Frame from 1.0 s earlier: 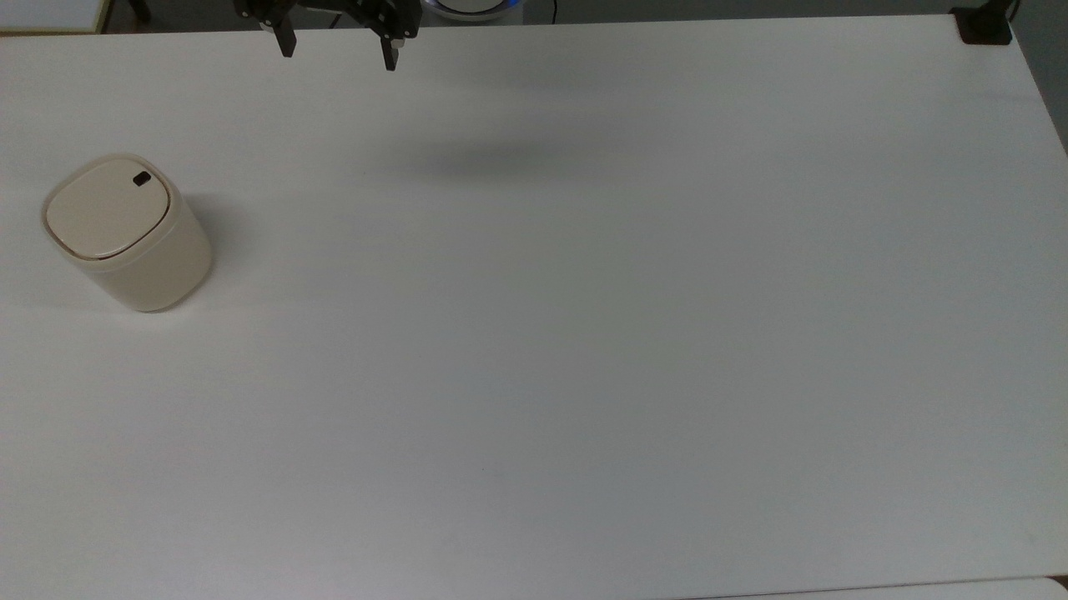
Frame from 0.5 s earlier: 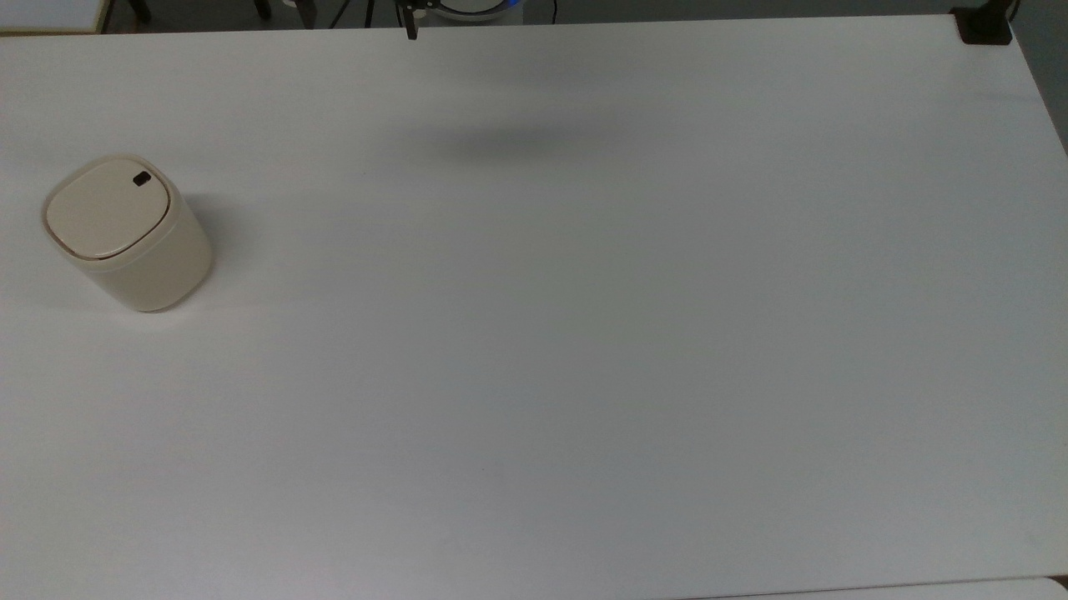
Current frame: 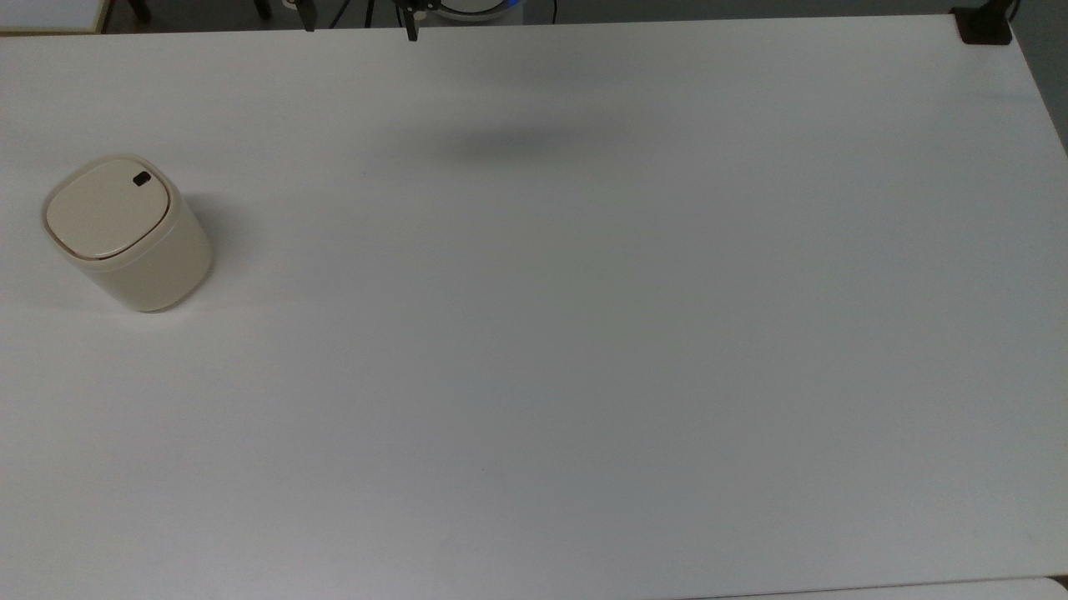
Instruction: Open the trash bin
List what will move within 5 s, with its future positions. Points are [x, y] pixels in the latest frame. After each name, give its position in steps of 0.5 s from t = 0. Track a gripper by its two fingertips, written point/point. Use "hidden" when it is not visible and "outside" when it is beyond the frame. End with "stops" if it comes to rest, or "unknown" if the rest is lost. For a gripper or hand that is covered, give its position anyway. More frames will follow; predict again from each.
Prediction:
gripper: [315, 31]/[408, 40] [316, 36]/[409, 44] [331, 41]/[406, 47] [322, 61]/[373, 66] [204, 117]/[205, 118] [116, 156]/[117, 156] [116, 181]/[117, 181] [126, 192]/[127, 193] [138, 176]/[139, 176] [304, 113]/[335, 118] [394, 50]/[487, 49]

